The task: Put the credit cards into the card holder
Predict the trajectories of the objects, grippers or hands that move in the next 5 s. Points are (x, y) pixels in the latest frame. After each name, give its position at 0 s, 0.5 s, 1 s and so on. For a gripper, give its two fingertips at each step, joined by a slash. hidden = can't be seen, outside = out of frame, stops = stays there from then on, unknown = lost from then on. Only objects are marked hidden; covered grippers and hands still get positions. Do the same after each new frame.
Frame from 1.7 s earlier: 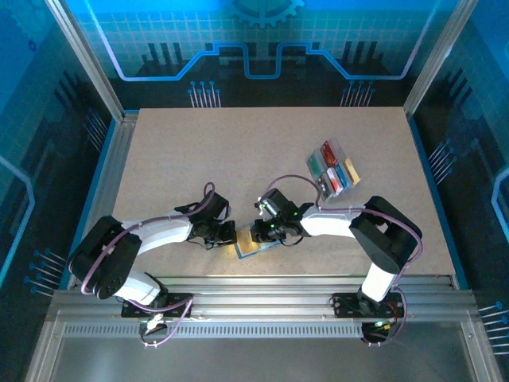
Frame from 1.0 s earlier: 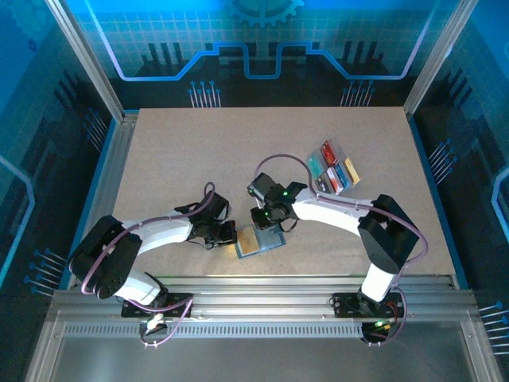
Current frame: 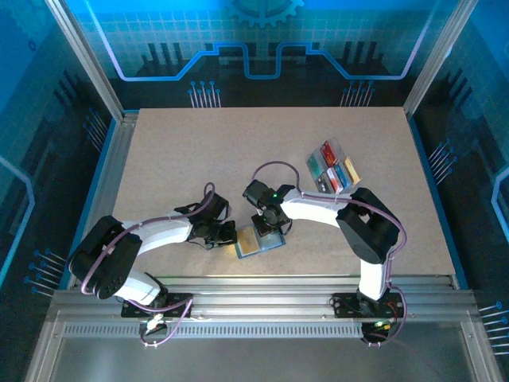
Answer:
robot's left gripper: (235, 241)/(235, 241) (236, 240)/(237, 240) (237, 240)/(238, 240) (237, 240)/(238, 240) (237, 240)/(238, 240) (237, 240)/(237, 240) (235, 238)/(236, 238) (235, 229)/(235, 229) (243, 231)/(243, 231) stops
robot's right gripper: (267, 227)/(267, 227) (259, 226)/(259, 226) (246, 234)/(254, 230) (252, 243)/(263, 239) (252, 242)/(266, 238) (247, 242)/(262, 238) (238, 246)/(253, 242) (236, 244)/(250, 241) (237, 243)/(250, 241) (243, 229)/(256, 226) (338, 165)/(358, 168)

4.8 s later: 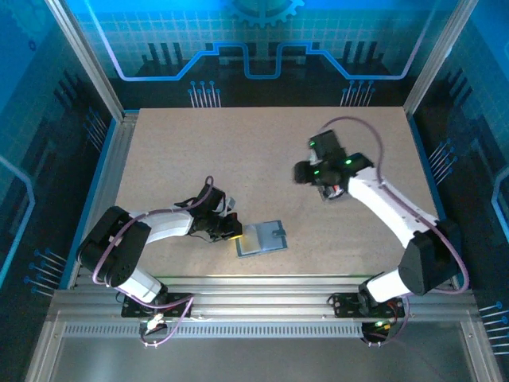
robot's right gripper: (298, 176)/(314, 176) (352, 170)/(371, 172) (349, 168)/(368, 169) (353, 167)/(368, 168) (356, 164)/(366, 165) (358, 163)/(364, 163) (359, 162)/(365, 162) (360, 161)/(364, 161) (357, 160)/(358, 160) (355, 160)/(356, 160) (352, 154)/(352, 154)

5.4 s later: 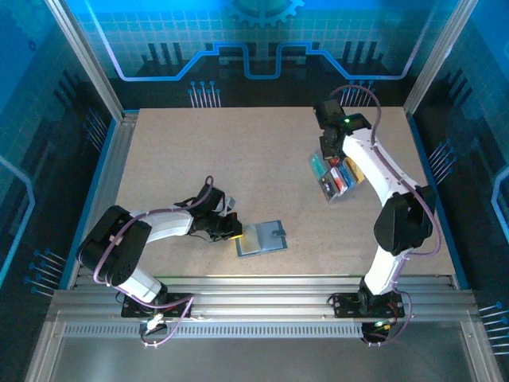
gold credit card: (344, 161) (293, 194) (267, 218) (260, 218) stops
robot's right gripper: (341, 150)/(342, 150) (293, 186)/(294, 185) (272, 219)/(272, 219) (266, 213)/(266, 213) (267, 212)/(267, 212) (270, 217)/(270, 217) stops

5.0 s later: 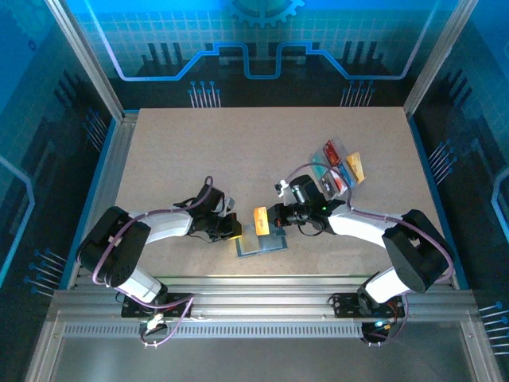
gold credit card: (261, 221) (260, 222) (259, 225) (259, 232) (260, 240) (257, 240) (255, 238) (255, 235) (257, 232) stops
robot's right gripper: (267, 216)/(267, 216) (267, 217)/(267, 217) (264, 219)/(264, 219) (266, 227)/(266, 227) (268, 237)/(268, 237) (265, 234)/(265, 234) (263, 233)/(263, 233) (264, 231)/(264, 231) (262, 226)/(262, 226) stops

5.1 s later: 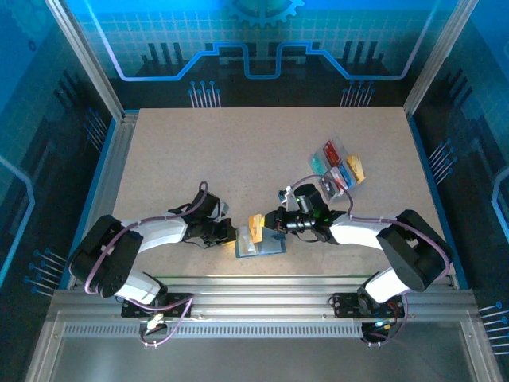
blue card holder wallet: (260, 240) (260, 240) (260, 240) (260, 243) (262, 244) (262, 244) (259, 242) (252, 234) stops
gold credit card: (255, 228) (253, 226) (253, 228) (258, 241) (254, 243) (251, 244) (247, 242) (241, 236) stops
robot's left gripper: (235, 239)/(235, 239) (236, 238)/(236, 238) (236, 238)/(236, 238) (236, 239)/(236, 238) (238, 239)/(238, 239) (240, 239)/(240, 239) (236, 238)/(236, 238) (228, 236)/(228, 236) (226, 237)/(227, 236) (227, 230)/(228, 229) (232, 235)/(232, 235)
robot's right gripper: (262, 223)/(262, 223) (257, 221)/(258, 221) (258, 223)/(258, 223) (266, 237)/(266, 237) (264, 239)/(264, 239) (260, 240)/(260, 240) (255, 238)/(255, 238) (246, 229)/(247, 229) (243, 223)/(250, 223) (253, 211)/(259, 210) (258, 220)/(265, 217)

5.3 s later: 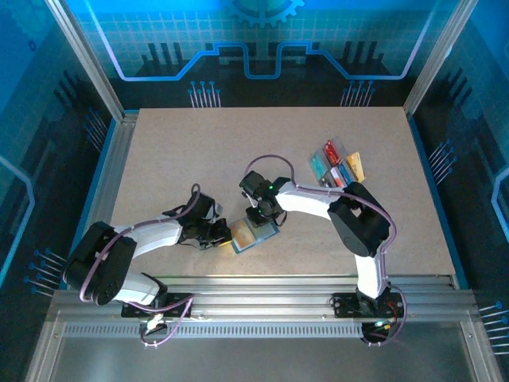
blue card holder wallet: (252, 232) (256, 232) (259, 231) stops
robot's left gripper: (231, 239)/(231, 239) (234, 239)/(234, 239) (240, 237)/(240, 237) (240, 237)/(240, 237) (240, 237)/(240, 237) (239, 236)/(240, 236) (231, 228)/(232, 227) (242, 217)/(243, 217) (254, 223)/(254, 223) (249, 232)/(249, 232) (249, 233)/(249, 233)
robot's right gripper: (256, 222)/(263, 218) (260, 221)/(260, 221) (260, 221)/(260, 221) (253, 231)/(261, 228) (254, 233)/(265, 229) (243, 237)/(253, 234) (240, 232)/(251, 229) (267, 206)/(272, 205) (343, 171)/(357, 174) (358, 159)/(369, 162) (355, 152)/(362, 153)

